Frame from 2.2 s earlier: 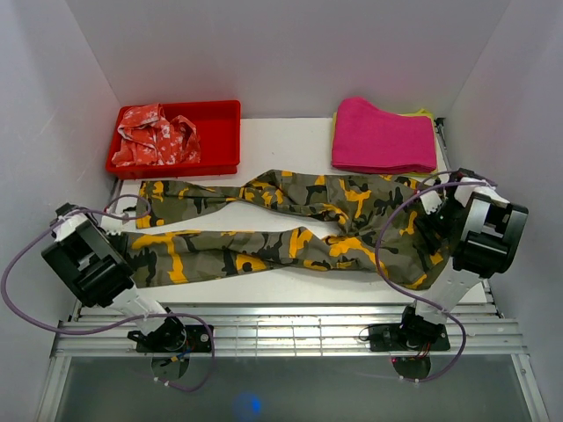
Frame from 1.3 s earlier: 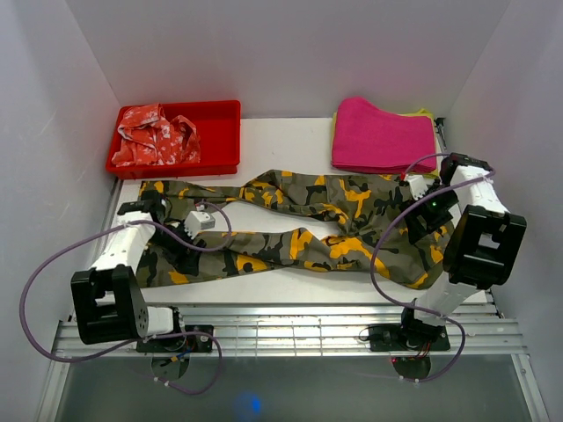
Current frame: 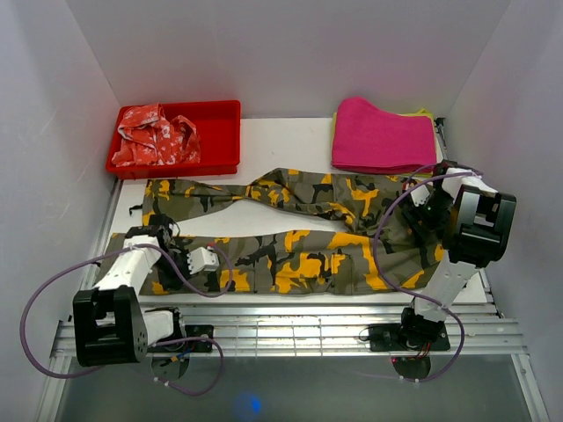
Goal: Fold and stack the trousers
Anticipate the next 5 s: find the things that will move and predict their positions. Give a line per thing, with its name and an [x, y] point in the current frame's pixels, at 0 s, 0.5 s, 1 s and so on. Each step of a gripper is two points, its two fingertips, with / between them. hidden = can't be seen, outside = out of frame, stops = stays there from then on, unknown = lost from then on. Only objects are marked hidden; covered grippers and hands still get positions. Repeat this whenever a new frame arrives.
camouflage trousers: [304, 239] [304, 237] [304, 237] [304, 242] [306, 246] stops
robot's left gripper: [178, 288]/[178, 288] [167, 250]/[170, 260] [165, 236]/[174, 241] [146, 253]/[156, 255] [131, 191]/[144, 192] [141, 187]/[152, 181] [151, 191]/[160, 184] [160, 189]/[160, 189] [177, 165]/[177, 165] [200, 267]/[200, 267] [180, 242]/[180, 242]
robot's right gripper: [421, 247]/[440, 238] [419, 229]/[439, 219] [418, 272]/[435, 261] [445, 291]/[463, 277] [408, 226]/[422, 211] [361, 215]/[373, 202] [361, 219]/[374, 207] [365, 221]/[377, 208] [367, 222]/[379, 209] [369, 230]/[380, 218] [386, 250]/[399, 239]

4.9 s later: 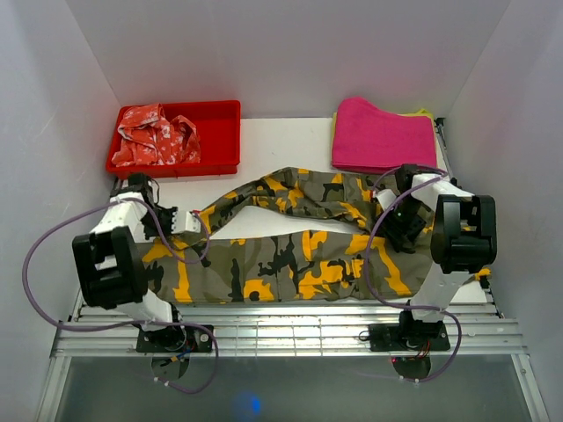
robot's left gripper: [165, 234]/[165, 234] [144, 210]/[144, 213] [124, 174]/[135, 186] [147, 199]/[158, 201] [162, 225]/[164, 226] [154, 199]/[164, 203] [271, 219]/[276, 226] [292, 238]/[296, 243] [318, 219]/[323, 231] [346, 247]/[350, 258] [311, 246]/[314, 253]
robot's right gripper: [397, 251]/[411, 241] [393, 256]/[405, 246] [374, 267]/[383, 256] [364, 263]/[373, 253] [378, 215]/[390, 207] [387, 241]/[398, 234] [379, 222]/[390, 215] [339, 240]/[340, 240] [357, 219]/[360, 217] [378, 248]/[380, 247] [381, 248]/[383, 247]

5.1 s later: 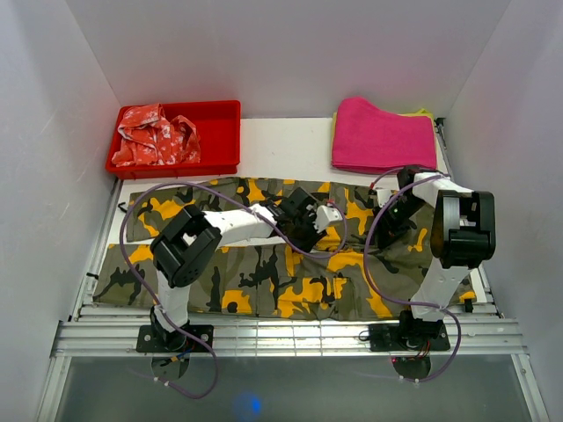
robot's left gripper: [306, 243]/[309, 251] [354, 218]/[357, 227] [334, 245]/[338, 252] [258, 184]/[268, 194] [208, 215]/[218, 221] [206, 232]/[211, 235] [199, 220]/[209, 229] [142, 195]/[153, 203] [139, 194]/[150, 205] [148, 208]/[149, 209] [136, 185]/[136, 185]
robot's right gripper: [381, 248]/[383, 247] [385, 230]/[389, 228] [401, 238]/[404, 238] [418, 191]/[434, 180] [426, 213]/[436, 204] [434, 209]/[434, 209] [437, 204]/[437, 204] [440, 196]/[440, 196] [440, 197]/[440, 197] [440, 197]/[440, 197] [438, 182]/[438, 182]

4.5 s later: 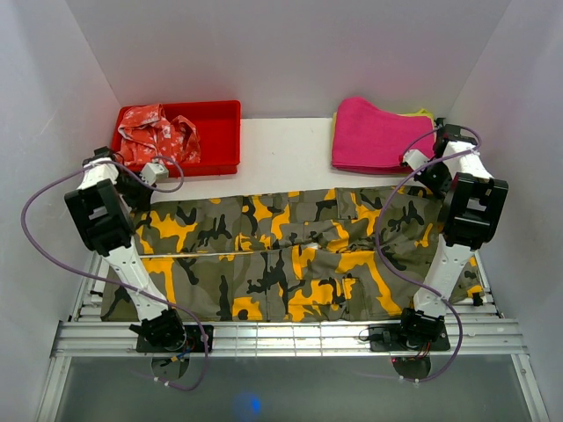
camouflage trousers: [296, 258] [294, 249] [294, 255] [297, 271] [296, 265] [294, 243] [294, 229] [293, 236] [293, 245] [290, 239] [287, 234]
robot's left gripper: [148, 208]/[149, 209] [137, 185]/[137, 185] [110, 210]/[110, 210] [129, 285]/[129, 285] [136, 273]/[136, 273] [131, 221]/[131, 221] [115, 162]/[115, 162] [111, 236]/[111, 236] [119, 256]/[119, 256] [116, 178]/[116, 178] [116, 177]/[116, 177]
robot's right gripper: [440, 197]/[440, 197] [438, 183]/[438, 183] [452, 190]/[452, 190] [450, 264]/[450, 264] [448, 257]/[448, 257] [444, 225]/[444, 225] [450, 189]/[450, 189] [446, 260]/[446, 260] [446, 277]/[446, 277] [441, 275]/[441, 275] [441, 271]/[441, 271]

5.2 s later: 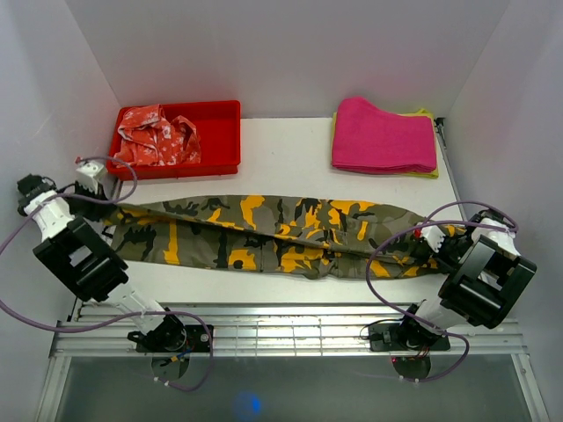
robot's left gripper: [114, 206]/[114, 206] [123, 255]/[123, 255] [91, 213]/[113, 231] [202, 240]/[212, 256] [195, 257]/[198, 260] [182, 253]/[184, 255] [176, 236]/[184, 246] [234, 204]/[244, 217] [252, 231]/[263, 244] [270, 242]/[276, 259] [289, 205]/[298, 221]
robot's right gripper: [444, 272]/[444, 272] [450, 273]/[450, 273] [458, 269]/[458, 269] [443, 270]/[443, 270] [439, 261]/[439, 260] [443, 248]/[444, 248] [443, 267]/[444, 264] [425, 231]/[431, 215] [353, 253]/[354, 243] [350, 261]/[350, 261] [358, 215]/[363, 206]

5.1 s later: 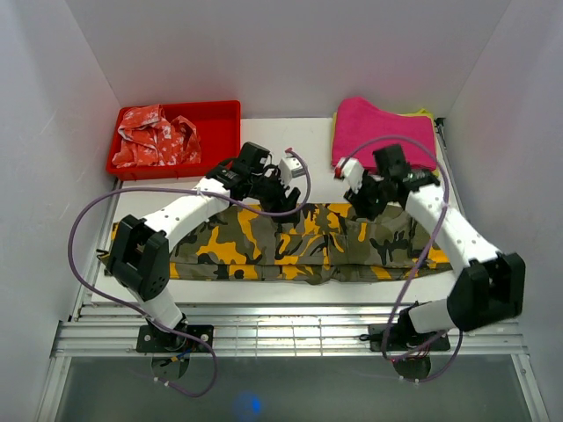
robot's left gripper: [289, 205]/[298, 221] [328, 244]/[330, 264] [312, 228]/[320, 244] [281, 180]/[295, 190] [293, 180]/[305, 187] [317, 213]/[328, 219] [338, 225]/[347, 227] [344, 213]/[344, 213] [333, 214]/[337, 213] [321, 223]/[327, 224] [308, 207]/[315, 215]
robot's right gripper: [358, 215]/[363, 205] [348, 205]/[356, 196] [348, 215]/[357, 206] [351, 218]/[351, 218] [359, 254]/[359, 254] [357, 252]/[357, 252] [356, 252]/[357, 246] [349, 244]/[355, 225] [354, 249]/[358, 239] [354, 210]/[362, 200] [342, 222]/[349, 216]

